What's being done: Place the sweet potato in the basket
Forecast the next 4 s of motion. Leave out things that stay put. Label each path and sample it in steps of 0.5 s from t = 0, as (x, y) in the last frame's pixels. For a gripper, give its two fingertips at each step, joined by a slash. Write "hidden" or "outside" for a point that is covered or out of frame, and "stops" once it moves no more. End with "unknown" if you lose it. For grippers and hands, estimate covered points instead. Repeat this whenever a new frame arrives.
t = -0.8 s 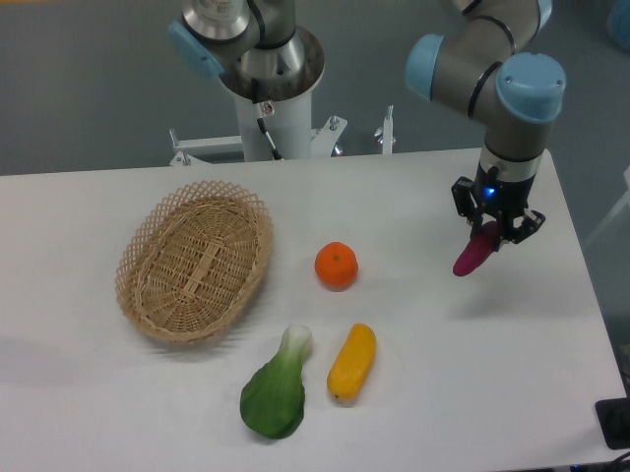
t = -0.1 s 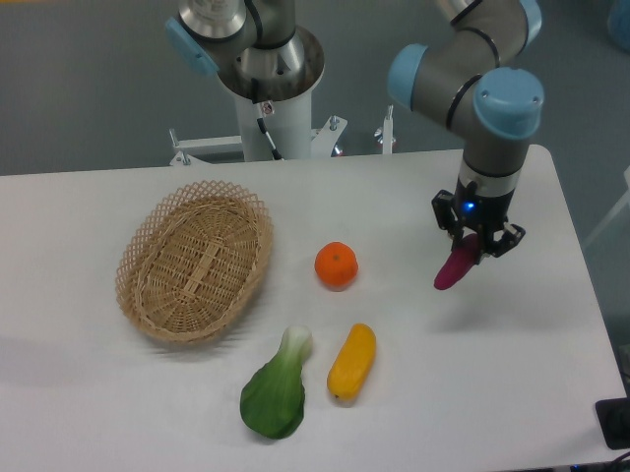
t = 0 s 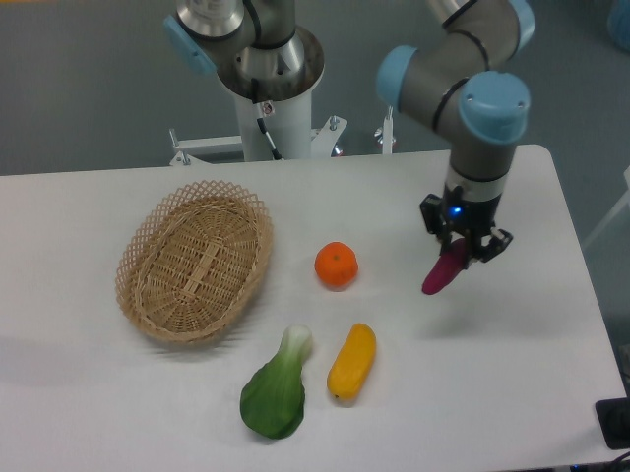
purple sweet potato: (445, 269) (356, 294) (247, 278) (223, 282) (204, 285) stops
gripper: (461, 259)/(457, 257) (371, 286)/(367, 284) (266, 267)/(263, 265) (213, 266)/(202, 250) (213, 277)/(188, 237) (342, 276)/(304, 243) (461, 257)/(418, 227) (510, 260)/(464, 230) (508, 263)/(463, 232)

